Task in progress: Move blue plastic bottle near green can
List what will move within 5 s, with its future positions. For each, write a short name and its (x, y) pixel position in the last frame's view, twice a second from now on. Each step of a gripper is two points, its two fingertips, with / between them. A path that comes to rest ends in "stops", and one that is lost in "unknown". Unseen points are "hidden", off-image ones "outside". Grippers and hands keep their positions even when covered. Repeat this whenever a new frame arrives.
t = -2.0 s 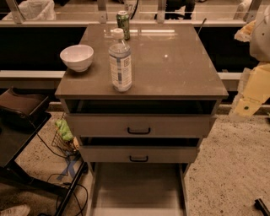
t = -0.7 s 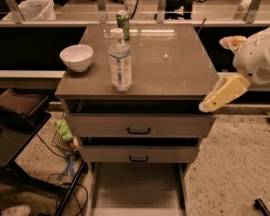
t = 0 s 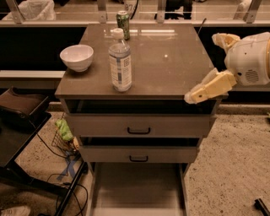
clear plastic bottle with blue label: (121, 62) (121, 62) (121, 62) (121, 62) (121, 62) (121, 62) (121, 62) (119, 62) (113, 63) (113, 63) (113, 49)
robot gripper with yellow fingers: (188, 99)/(214, 38) (182, 95)/(209, 39) (164, 85)/(189, 40) (149, 77)/(175, 40) (137, 75)/(163, 40) (125, 74)/(151, 40) (113, 76)/(138, 39) (104, 68)/(122, 45) (101, 64)/(112, 50) (102, 64)/(112, 50) (102, 50)/(113, 35)

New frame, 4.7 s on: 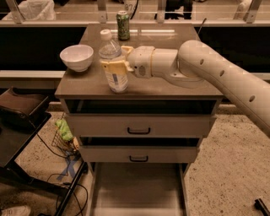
clear plastic bottle with blue label: (113, 63) (114, 42) (120, 24) (129, 9) (135, 1) (137, 1) (147, 2) (158, 3) (161, 8) (158, 12) (155, 16)
robot gripper with yellow fingers: (102, 64)/(112, 50) (102, 43)/(113, 28) outside outside outside outside outside (153, 0)/(166, 0) (152, 1)/(166, 0) (150, 5)/(164, 4) (148, 9)/(162, 8)

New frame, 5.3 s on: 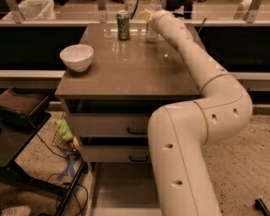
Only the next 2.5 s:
robot gripper with yellow fingers: (146, 13)/(160, 12) (144, 15)/(159, 13) (143, 15)/(159, 13) (143, 15)/(159, 13) (142, 15)/(159, 14) (140, 16)/(159, 14)

